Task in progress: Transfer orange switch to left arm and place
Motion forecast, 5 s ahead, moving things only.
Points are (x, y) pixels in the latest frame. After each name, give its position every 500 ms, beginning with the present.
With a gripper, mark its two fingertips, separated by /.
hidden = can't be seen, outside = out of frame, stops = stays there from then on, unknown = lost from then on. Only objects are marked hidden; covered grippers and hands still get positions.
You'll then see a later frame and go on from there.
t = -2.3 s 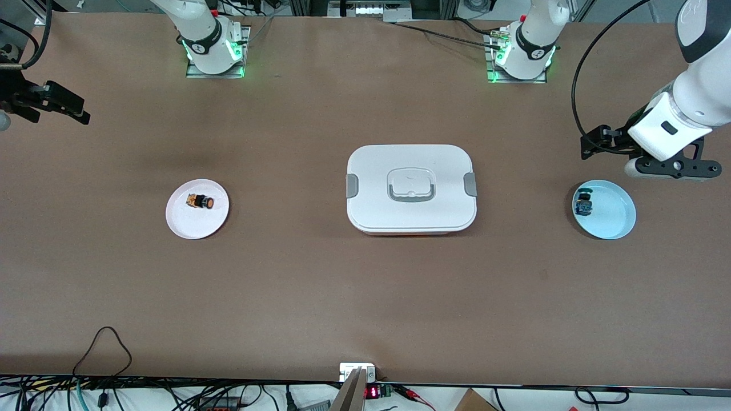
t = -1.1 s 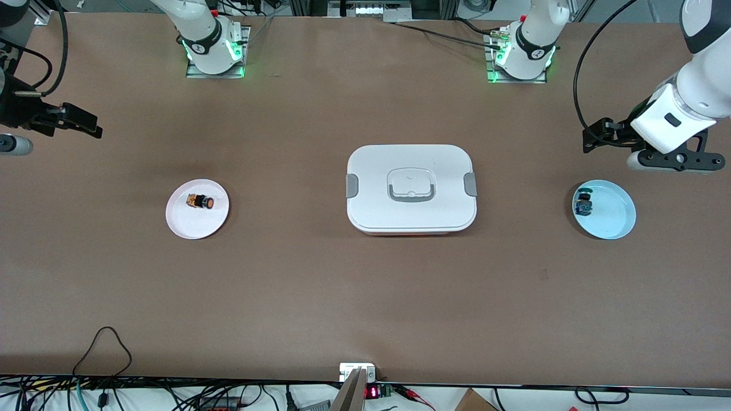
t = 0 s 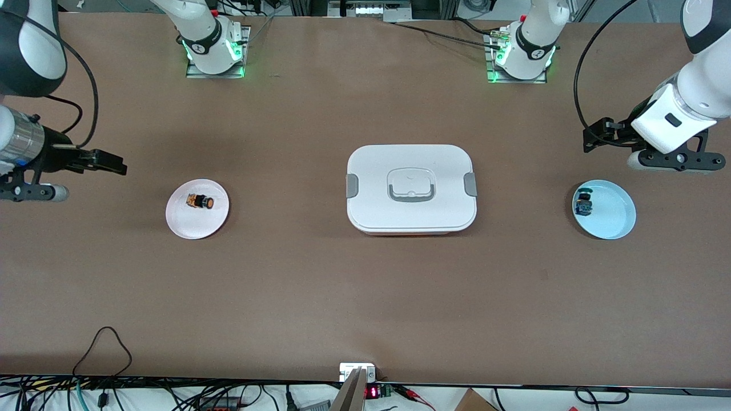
robot's right gripper: (85, 169)/(123, 171) (113, 185)/(148, 187) (152, 193)/(185, 192) (162, 195)/(193, 194) (172, 197)/(201, 196) (175, 198)/(205, 198) (177, 201)/(206, 201) (180, 202)/(208, 203) (185, 199)/(213, 202) stops

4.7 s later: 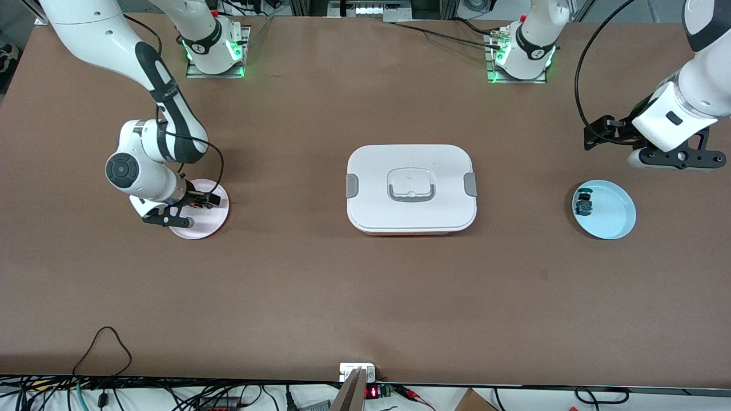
orange and black switch: (200, 201) (200, 201) (200, 201) (200, 201) (200, 201) (200, 201) (196, 202) hidden hidden hidden (153, 214)
robot's right gripper: (187, 200)/(214, 203) (186, 200)/(214, 204) (185, 202)/(213, 205) (186, 202)/(213, 205) (190, 203)/(211, 205) (190, 204)/(211, 205) (187, 208)/(208, 208) (177, 209)/(200, 208) (163, 216)/(188, 215) (150, 219)/(177, 215) (143, 222)/(172, 213)

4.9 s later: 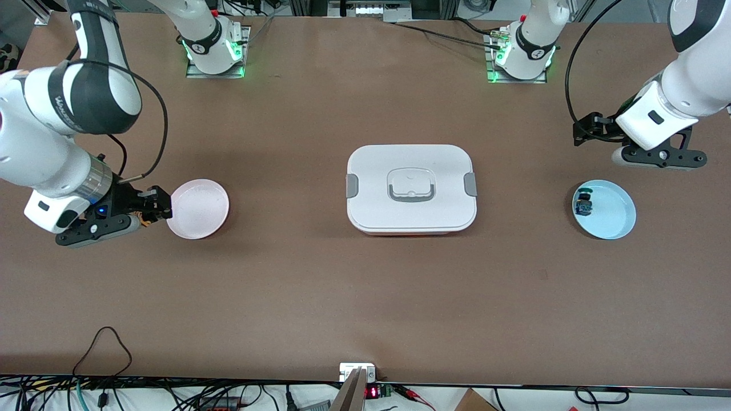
orange and black switch: (148, 216) (168, 208) (218, 199) (273, 180) (318, 155) (345, 137) (359, 128) (366, 122) (369, 121) (369, 121) (376, 124)
robot's left gripper: (577, 141)/(621, 145) (580, 132)/(623, 135) (543, 108)/(580, 116) (493, 85)/(513, 102) (445, 106)/(451, 119) (420, 108)/(415, 118) (390, 132)/(390, 138) (375, 122)/(378, 131) (365, 123)/(368, 129) stops
robot's right gripper: (139, 223)/(168, 215) (165, 219)/(191, 206) (222, 215)/(241, 188) (274, 197)/(285, 162) (331, 171)/(333, 132) (356, 158)/(355, 118) (369, 147)/(367, 106) (380, 139)/(376, 98) (379, 138)/(376, 98) (379, 139)/(375, 99) (375, 146)/(370, 93)

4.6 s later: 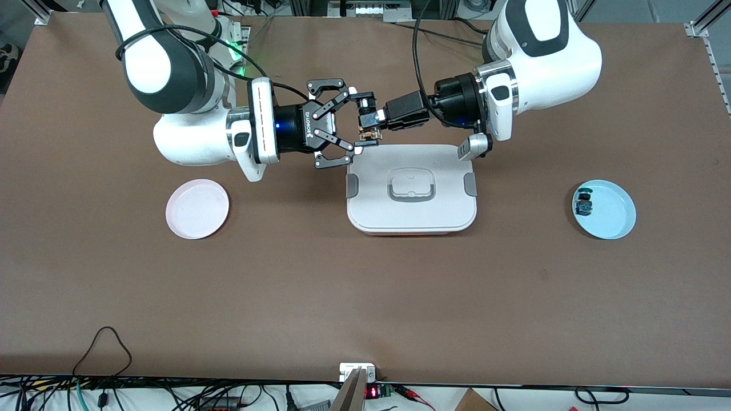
orange and black switch: (369, 121) (378, 125) (386, 129) (413, 134) (453, 140) hidden hidden (620, 202) (613, 207) stops
robot's left gripper: (362, 123)/(365, 127) (362, 125)/(365, 129) (370, 124)/(378, 132) (403, 128)/(415, 138) (445, 134)/(459, 145) (518, 154)/(529, 167) (579, 174)/(585, 189) (619, 193)/(623, 207) (612, 203)/(615, 216) (608, 205)/(611, 217) (608, 196)/(612, 213)
robot's right gripper: (378, 140)/(375, 98) (375, 146)/(370, 93) (365, 148)/(359, 95) (297, 169)/(290, 118) (255, 172)/(251, 129) (219, 171)/(233, 149) (161, 165)/(195, 157) (119, 164)/(160, 156) (98, 163)/(141, 163) (91, 165)/(132, 166) (88, 163)/(129, 163)

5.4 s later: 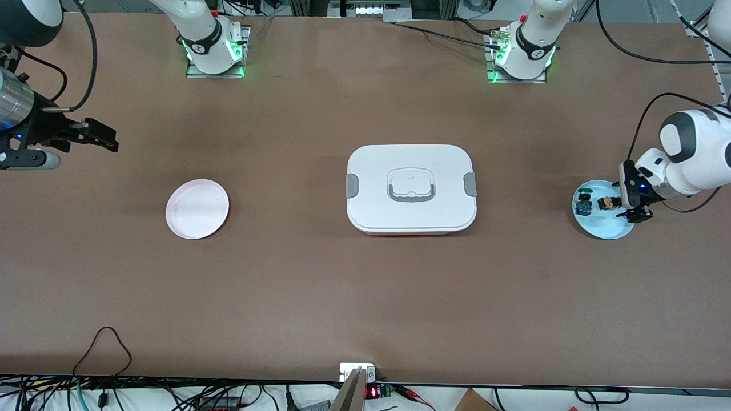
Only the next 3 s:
robot's left gripper: (615, 188)/(620, 216) (638, 165)/(641, 198) (619, 146)/(634, 181) (586, 131)/(617, 159) (588, 135)/(629, 150) (595, 152)/(641, 155) (619, 148)/(666, 150)

